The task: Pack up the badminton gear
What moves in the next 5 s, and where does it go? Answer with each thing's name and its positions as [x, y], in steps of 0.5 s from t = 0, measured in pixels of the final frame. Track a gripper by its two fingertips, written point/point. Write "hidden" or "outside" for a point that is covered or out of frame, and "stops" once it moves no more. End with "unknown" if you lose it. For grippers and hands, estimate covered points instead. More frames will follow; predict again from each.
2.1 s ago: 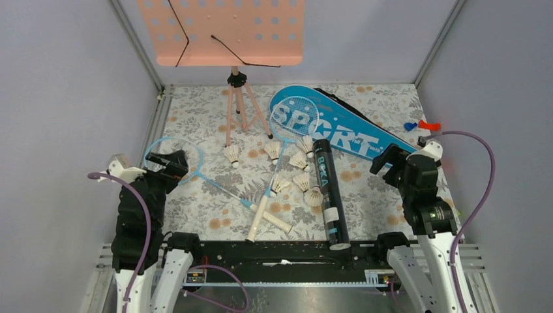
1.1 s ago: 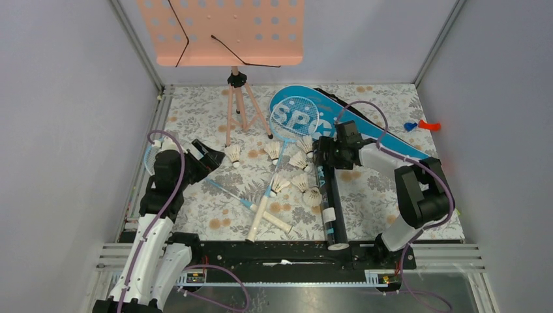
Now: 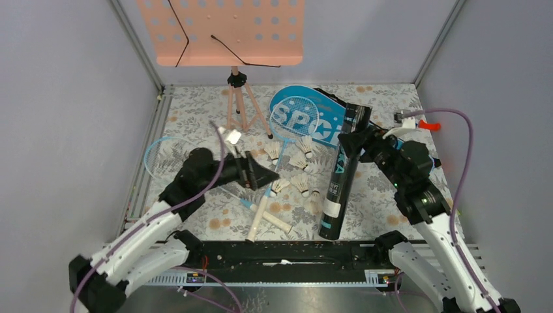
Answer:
black shuttlecock tube: [344, 172] [333, 170] [314, 166] [291, 164] [283, 170] [283, 176] [284, 178] [289, 179] [272, 165] [256, 158] [245, 165]
robot's left gripper: [266, 169]/[279, 174] [326, 152]/[343, 166] [329, 159]/[340, 170] [282, 149]/[291, 167] [281, 164]/[284, 183] [282, 167]/[284, 186] [282, 170]/[283, 189] [290, 167]/[292, 187] [273, 166]/[276, 185] [240, 136]/[259, 148] [223, 154]/[240, 162]
robot's right gripper: [339, 134]/[355, 135] [332, 130]/[344, 132] [332, 139]/[345, 140] [340, 178]/[354, 166] [332, 173]/[339, 165] [321, 172]/[324, 169] [323, 173]/[323, 173] [342, 180]/[342, 180] [358, 186]/[358, 186] [350, 188]/[350, 188] [332, 182]/[354, 187]

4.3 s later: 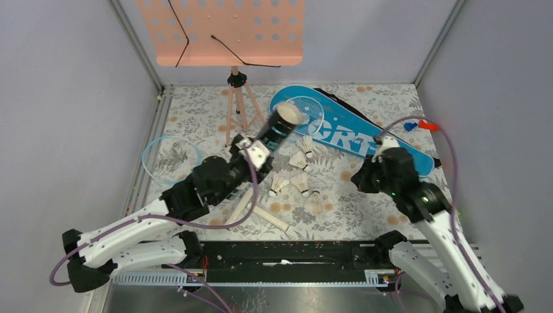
black shuttlecock tube: [259, 156] [248, 162] [237, 169] [236, 174] [243, 178] [261, 180] [279, 187] [280, 190] [280, 193] stops
white feather shuttlecock: [279, 185] [279, 185] [279, 185] [279, 185] [283, 180] [311, 153] [341, 156] [346, 160] [323, 175] hidden hidden
robot's left gripper: [257, 141]/[273, 156] [225, 150]/[243, 158] [228, 160]/[244, 170] [238, 166]/[253, 179] [241, 167]/[256, 181] [263, 173]/[273, 190] [282, 179]/[288, 198] [283, 182]/[288, 201] [285, 185]/[289, 205] stops
robot's right gripper: [352, 178]/[352, 178] [340, 188]/[351, 190] [294, 171]/[313, 166] [274, 175]/[284, 171] [276, 180]/[276, 180] [323, 152]/[323, 152] [338, 159]/[338, 159] [350, 161]/[350, 161] [320, 174]/[320, 174] [304, 184]/[304, 184] [305, 184]/[309, 181]

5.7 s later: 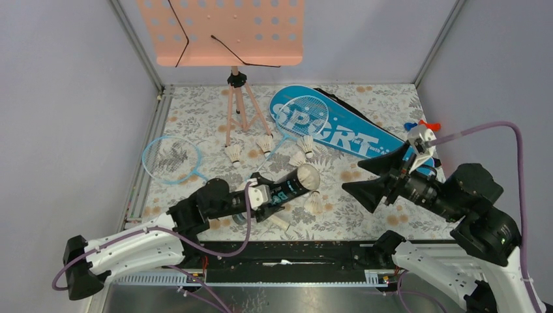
black shuttlecock tube: [277, 194] [242, 170] [230, 168] [237, 172] [254, 180] [271, 195] [274, 204] stops
white feather shuttlecock: [314, 202] [314, 202] [313, 203] [313, 202] [318, 197] [333, 200] [335, 213] [328, 216] [319, 209] stops
robot's left gripper: [279, 185]/[284, 205] [231, 157]/[248, 166] [230, 159]/[247, 167] [230, 160]/[247, 168] [244, 167]/[258, 181] [279, 188]/[283, 208] [282, 197]/[281, 218] [284, 201]/[282, 222] stops
robot's right gripper: [341, 181]/[356, 161] [316, 203]/[338, 194] [309, 205]/[324, 195] [315, 198]/[317, 197] [324, 196]/[324, 196] [359, 195]/[359, 195] [345, 209]/[345, 209] [330, 210]/[330, 210] [316, 207]/[318, 203] [317, 207]/[325, 193] [320, 202]/[337, 180]

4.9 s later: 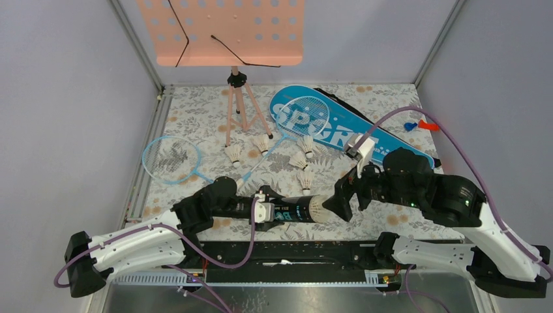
black shuttlecock tube: [274, 208] [272, 208] [270, 208] [267, 199] [256, 183] [242, 180] [245, 182] [247, 183] [261, 187] [271, 195] [271, 196]
white feather shuttlecock: [319, 208] hidden hidden [302, 199] hidden hidden hidden hidden hidden hidden hidden
white feather shuttlecock: [305, 182] [305, 182] [305, 182] [305, 182] [305, 182] [305, 182] [306, 182] [309, 181] [317, 160] [322, 151] [317, 157]
robot's left gripper: [286, 201]/[285, 222] [284, 201]/[283, 222] [281, 200]/[282, 221] [279, 197]/[282, 218] [253, 168]/[266, 182] [244, 170]/[257, 182] [246, 172]/[260, 185] [246, 173]/[260, 185] [257, 177]/[269, 192] [274, 187]/[281, 206] [273, 188]/[280, 207]
robot's right gripper: [321, 203]/[338, 180] [310, 200]/[329, 181] [291, 201]/[306, 181] [313, 191]/[325, 164] [306, 167]/[329, 151] [298, 165]/[312, 161] [297, 170]/[307, 168] [305, 179]/[305, 179] [312, 159]/[312, 159] [327, 148]/[327, 148] [314, 166]/[314, 166]

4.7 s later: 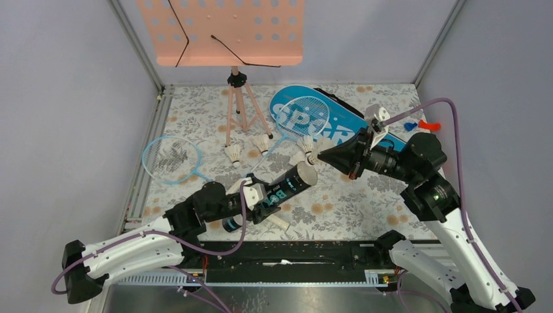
black shuttlecock tube: [270, 196] [271, 196] [271, 195] [271, 197] [270, 199] [270, 201] [266, 192] [234, 176] [226, 174] [229, 176] [232, 177]
white feather shuttlecock: [321, 152] [314, 162] [307, 173] hidden hidden hidden hidden hidden hidden hidden hidden
robot's left gripper: [274, 188]/[280, 207] [273, 187]/[280, 206] [274, 188]/[281, 207] [276, 190]/[281, 209] [276, 194]/[280, 214] [274, 195]/[278, 215] [269, 186]/[275, 206] [226, 160]/[243, 165] [223, 164]/[240, 169] [227, 166]/[244, 172] [231, 167]/[247, 174]
robot's right gripper: [317, 154]/[317, 154] [316, 170]/[316, 170] [309, 170]/[309, 170] [295, 182]/[295, 182] [288, 193]/[288, 193] [298, 195]/[305, 183] [322, 190]/[332, 161] [317, 133]/[347, 130] [286, 144]/[310, 141] [296, 157]/[307, 154] [307, 160]/[307, 160]

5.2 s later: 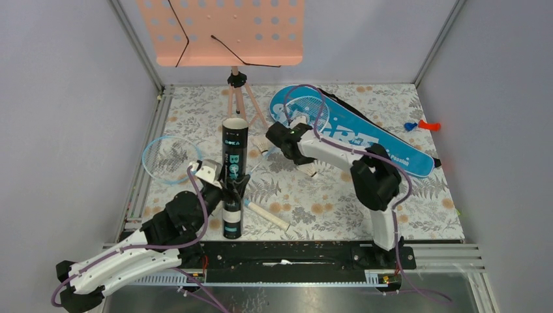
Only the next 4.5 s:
black shuttlecock tube: [234, 178] [262, 193] [274, 200] [274, 197] [273, 197] [272, 198] [271, 198] [271, 199] [266, 206] [259, 199]
white feather shuttlecock: [306, 168] [314, 148] [314, 155] [299, 175] [297, 179] [296, 179] [295, 180] [294, 183] [291, 197] hidden
robot's left gripper: [232, 167]/[249, 175] [263, 184]/[272, 201] [276, 193]/[281, 213] [277, 189]/[282, 210] [277, 189]/[281, 210] [277, 190]/[281, 211] [274, 191]/[279, 211] [273, 191]/[278, 212] [269, 199]/[272, 220] [260, 189]/[268, 208]
robot's right gripper: [313, 159]/[313, 159] [319, 139]/[319, 139] [315, 143]/[315, 143] [295, 163]/[297, 159] [305, 170]/[318, 150] [297, 174]/[315, 158] [282, 182]/[299, 166] [280, 184]/[294, 165] [322, 147]/[343, 124] [304, 146]/[315, 130]

